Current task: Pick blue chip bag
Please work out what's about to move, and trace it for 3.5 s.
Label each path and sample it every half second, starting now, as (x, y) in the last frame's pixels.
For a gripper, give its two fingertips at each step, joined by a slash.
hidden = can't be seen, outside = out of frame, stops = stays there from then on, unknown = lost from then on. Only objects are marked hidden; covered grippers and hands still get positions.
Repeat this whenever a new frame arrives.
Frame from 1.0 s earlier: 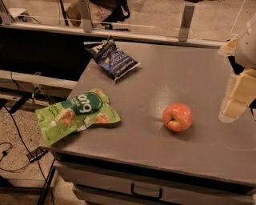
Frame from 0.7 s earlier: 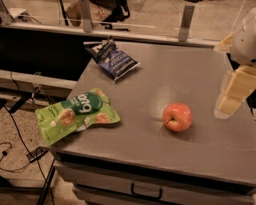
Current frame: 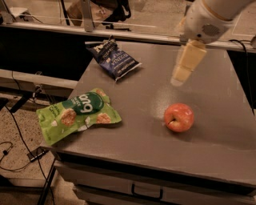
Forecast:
blue chip bag: (112, 59) (112, 59) (112, 59) (112, 59) (112, 59) (108, 59) (109, 51) (112, 44)
robot gripper: (176, 83)/(176, 72) (156, 77)/(156, 66) (136, 72)/(137, 60) (121, 73)/(123, 61) (108, 73)/(112, 60) (104, 72)/(108, 64) (107, 63)/(110, 57) (111, 54)/(113, 49)

